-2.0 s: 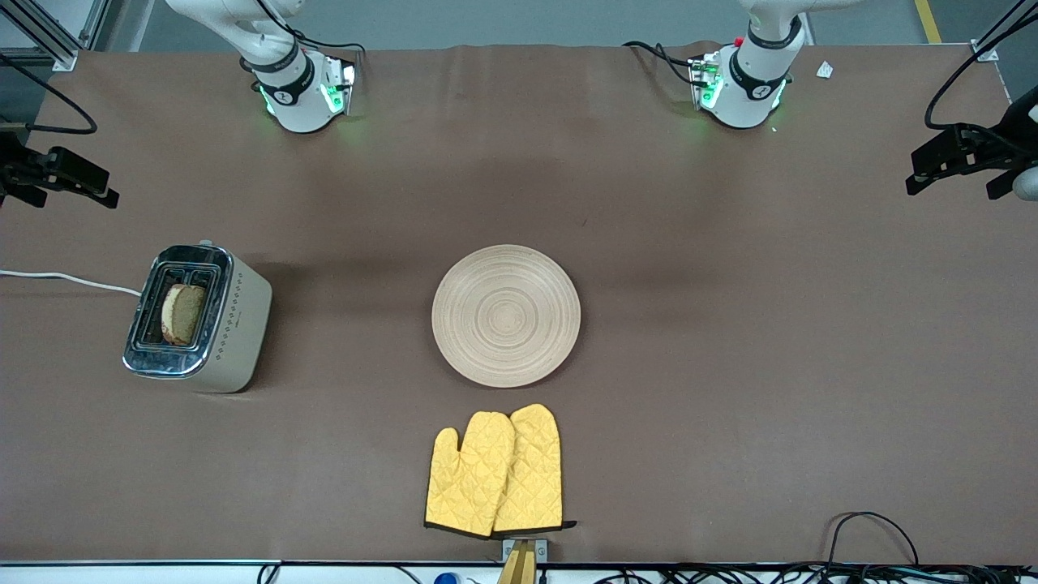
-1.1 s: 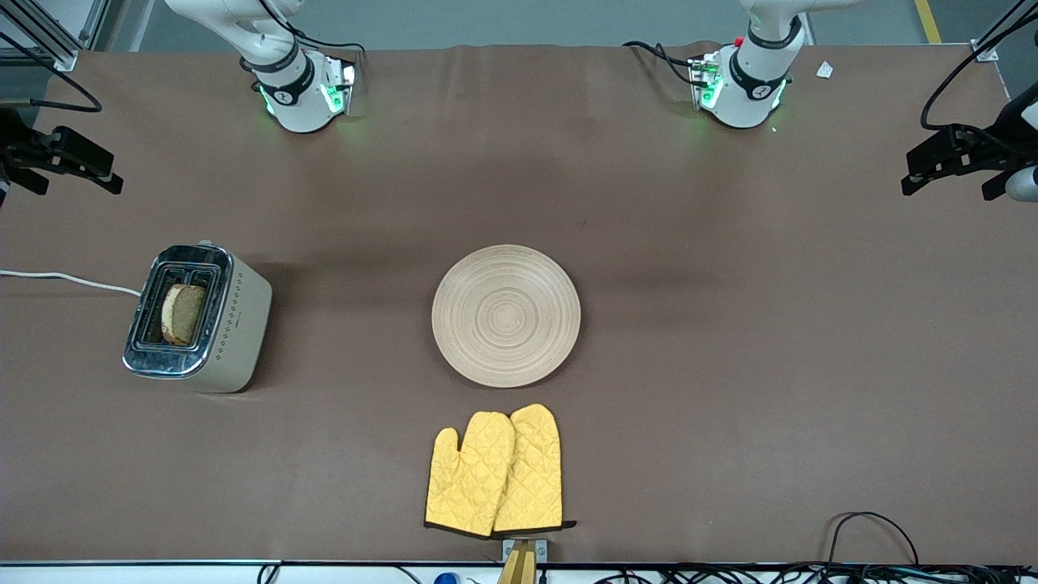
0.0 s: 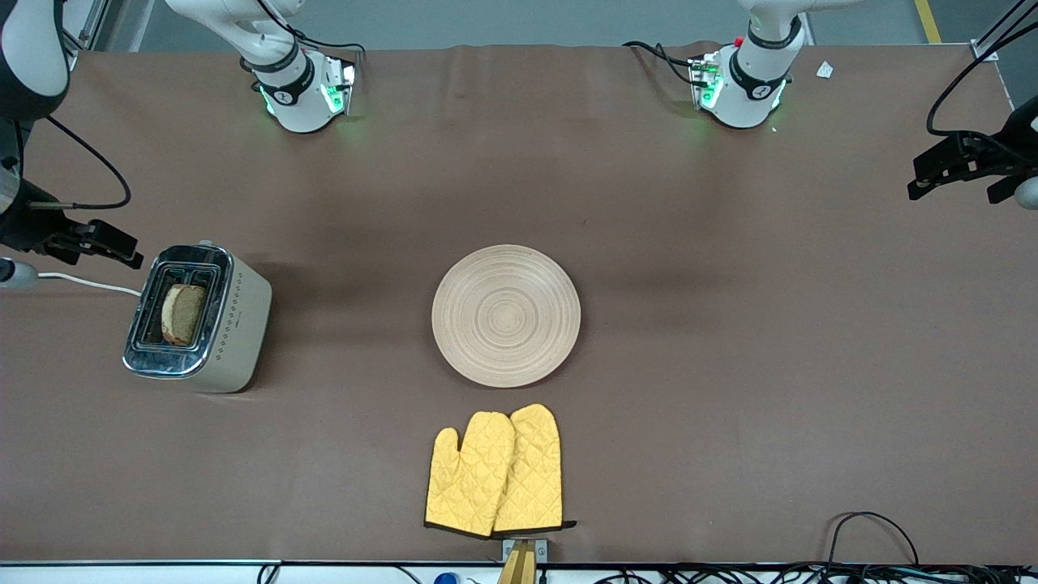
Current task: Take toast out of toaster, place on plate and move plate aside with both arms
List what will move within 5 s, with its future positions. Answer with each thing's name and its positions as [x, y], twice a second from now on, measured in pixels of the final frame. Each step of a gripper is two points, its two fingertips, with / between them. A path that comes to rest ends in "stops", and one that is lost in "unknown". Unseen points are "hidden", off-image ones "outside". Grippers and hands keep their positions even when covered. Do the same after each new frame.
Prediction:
slice of toast: [183, 313] [183, 313] [183, 313] [186, 315] [170, 311] [156, 306] [296, 325] [407, 348] [461, 347] [510, 325] [516, 315]
robot's left gripper: [913, 194]/[986, 197] [922, 196]/[997, 198] [923, 195]/[998, 198] [926, 195]/[1002, 197] [928, 195]/[1004, 197] [928, 195]/[1004, 197] [928, 195]/[1005, 197] [924, 195]/[1001, 198] [917, 194]/[993, 198] [855, 199]/[927, 210] [758, 219]/[815, 238]
robot's right gripper: [79, 260]/[138, 263] [132, 294]/[184, 297] [151, 308]/[199, 311] [169, 312]/[187, 313] [145, 307]/[150, 307] [126, 298]/[132, 299] [285, 319]/[290, 320] [395, 340]/[399, 341] [446, 338]/[450, 339] [501, 314]/[504, 314] [499, 304]/[503, 304]

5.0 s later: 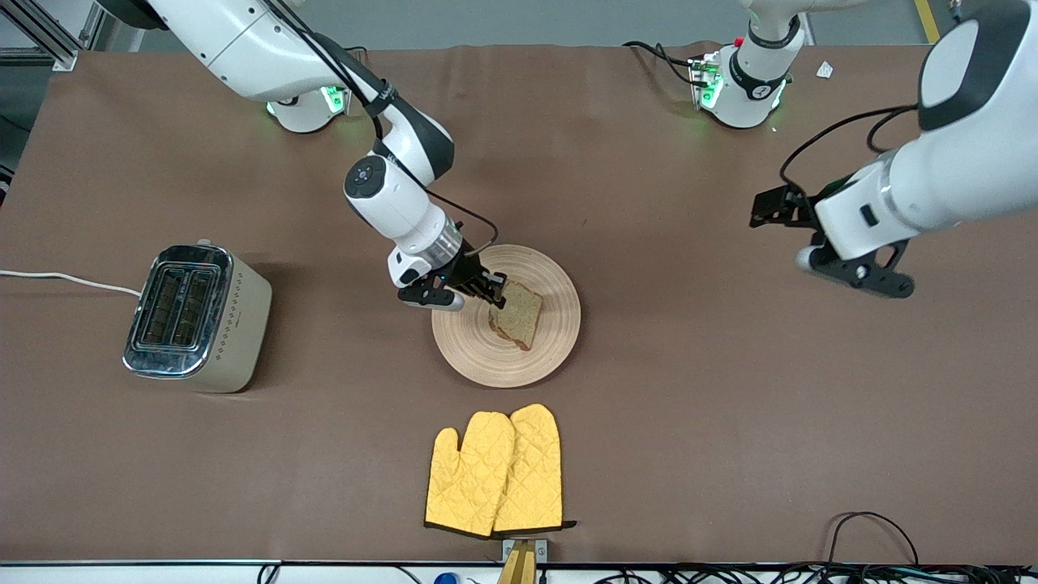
slice of toast: [516, 315] [503, 316] [491, 318] [488, 318] [488, 318] [488, 318] [488, 318] [488, 318] [489, 321] [496, 327] [560, 336]
round wooden plate: [506, 315] [506, 315] [506, 315] [506, 315] [506, 315] [506, 315] [506, 315] [506, 315] [507, 317] [515, 323] [582, 333]
robot's left gripper: [755, 220]/[810, 240] [705, 241]/[749, 259] [671, 251]/[708, 265] [615, 252]/[647, 265] [597, 280]/[616, 288] [577, 297]/[588, 304] [571, 304]/[581, 311] [569, 311]/[578, 316] [563, 318]/[566, 320] [572, 329]/[573, 330] [637, 328]/[638, 329]
robot's right gripper: [498, 305]/[501, 305] [468, 310]/[472, 310] [452, 305]/[466, 306] [432, 301]/[469, 302] [387, 305]/[427, 309] [273, 303]/[318, 310] [119, 243]/[173, 244] [51, 202]/[113, 206] [43, 198]/[105, 202] [9, 192]/[74, 199] [5, 182]/[74, 189]

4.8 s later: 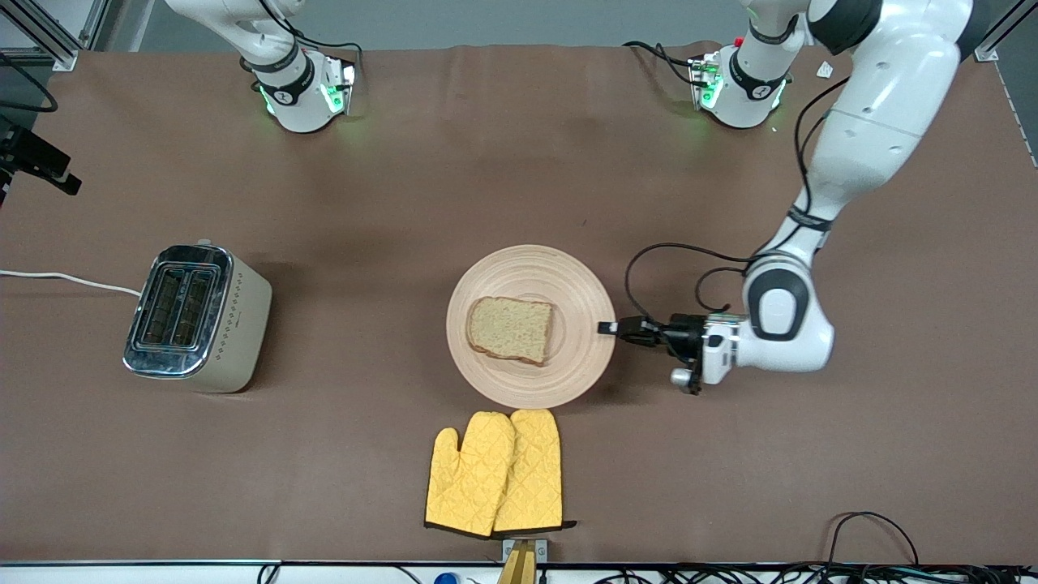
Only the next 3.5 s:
slice of toast: [509, 329] [648, 348] [708, 360] [742, 371] [757, 377] stops
round wooden plate: [530, 326] [672, 344] [730, 357] [763, 367] [777, 372] stops
robot's left gripper: [598, 328]/[599, 329] [734, 339]/[735, 340] [835, 345]/[836, 346] [837, 356]/[838, 357] [854, 361]/[860, 366] [914, 348]/[949, 359] [888, 265]/[947, 268] [874, 202]/[943, 204]
robot's right gripper: [6, 182]/[75, 189] outside/[61, 189] outside/[46, 201] [5, 178]/[75, 185] [30, 177]/[100, 182] stops

